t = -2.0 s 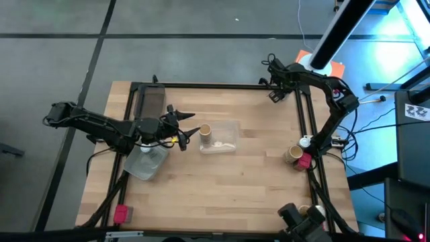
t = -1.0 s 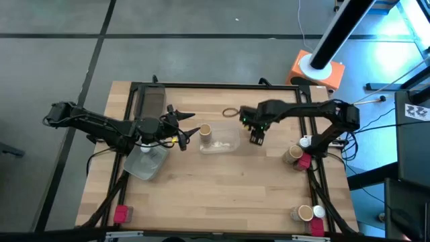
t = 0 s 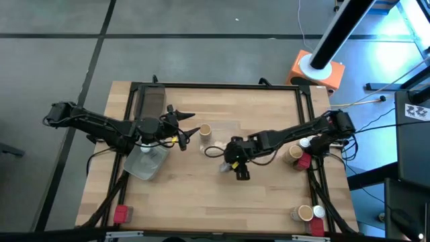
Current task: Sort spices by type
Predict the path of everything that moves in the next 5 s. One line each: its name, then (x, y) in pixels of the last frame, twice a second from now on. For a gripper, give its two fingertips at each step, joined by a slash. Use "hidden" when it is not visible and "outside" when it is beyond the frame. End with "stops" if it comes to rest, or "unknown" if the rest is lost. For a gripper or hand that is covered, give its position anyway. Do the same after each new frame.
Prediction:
robot's left gripper: (195, 115)/(200, 127) (195, 115)/(200, 127) (195, 115)/(200, 127) (195, 115)/(200, 127) (201, 125)/(204, 138) (223, 142)/(223, 156) (228, 154)/(227, 168) (226, 153)/(226, 166) (224, 154)/(224, 166) (224, 154)/(225, 166) (225, 158)/(225, 167)
robot's right gripper: (230, 168)/(229, 159) (222, 168)/(221, 158) (223, 169)/(221, 158) (231, 168)/(228, 154) (246, 157)/(246, 143) (249, 152)/(250, 138) stops

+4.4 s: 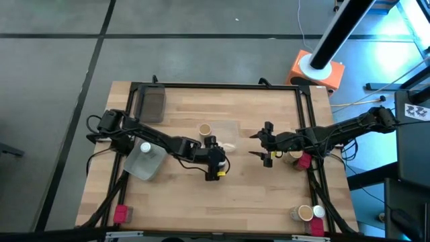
small white-capped spice jar: (220, 163) hidden hidden hidden hidden hidden (159, 157) (157, 154) stops
robot's left gripper: (223, 153)/(224, 165) (225, 157)/(225, 167) (224, 159)/(223, 167) (214, 158)/(214, 167) (186, 150)/(188, 159) (165, 149)/(171, 157) (157, 146)/(163, 152) (156, 144)/(162, 150) stops

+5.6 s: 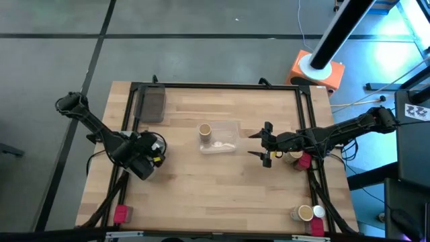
robot's left gripper: (157, 140)/(164, 146) (160, 138)/(166, 144) (165, 133)/(171, 140) (179, 134)/(185, 147) (194, 151)/(196, 166) (189, 169)/(191, 185) (161, 185)/(169, 197) (136, 204)/(148, 213) (120, 216)/(135, 221) (121, 212)/(134, 218) (126, 210)/(139, 217)
robot's right gripper: (248, 151)/(249, 138) (248, 151)/(249, 138) (248, 151)/(249, 138) (248, 151)/(249, 138) (248, 151)/(249, 138) (247, 151)/(248, 137) (244, 148)/(244, 133) (243, 147)/(244, 132) (241, 140)/(243, 125) stops

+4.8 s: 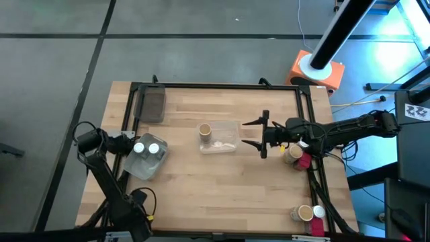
red-lidded spice tin: hidden hidden hidden hidden hidden hidden hidden hidden (158, 189) (161, 158) (163, 135)
robot's left gripper: (124, 211)/(137, 218) (132, 206)/(144, 214) (135, 201)/(147, 209) (127, 201)/(141, 207) (130, 198)/(143, 204) (131, 198)/(144, 204) (135, 200)/(148, 206) (142, 200)/(148, 206) (153, 190)/(159, 196) (159, 154)/(165, 161) (158, 114)/(165, 119)

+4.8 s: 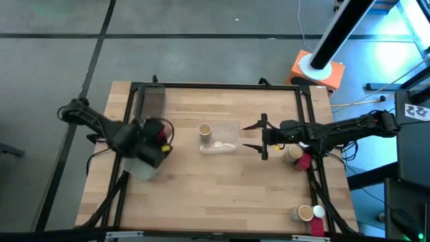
red-lidded spice tin: (163, 135) hidden hidden hidden hidden hidden (150, 99) stops
robot's left gripper: (160, 128)/(166, 134) (153, 97)/(160, 101) (153, 85)/(160, 89) (152, 85)/(160, 87) (148, 87)/(156, 89) (147, 92)/(155, 95) (146, 94)/(155, 96) (146, 93)/(155, 97) (144, 88)/(153, 91) (160, 87)/(168, 93) (182, 107)/(188, 115)

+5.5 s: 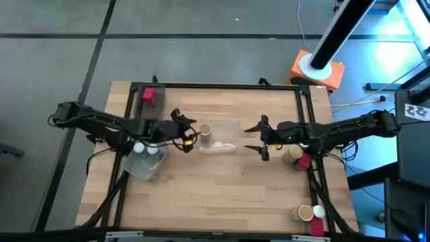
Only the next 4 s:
robot's right gripper: (244, 145)/(245, 131) (252, 144)/(253, 130) (264, 147)/(266, 133) (276, 145)/(280, 131) (275, 142)/(280, 128) (284, 150)/(291, 133) (293, 157)/(299, 140) (291, 157)/(297, 140) (292, 160)/(297, 143)

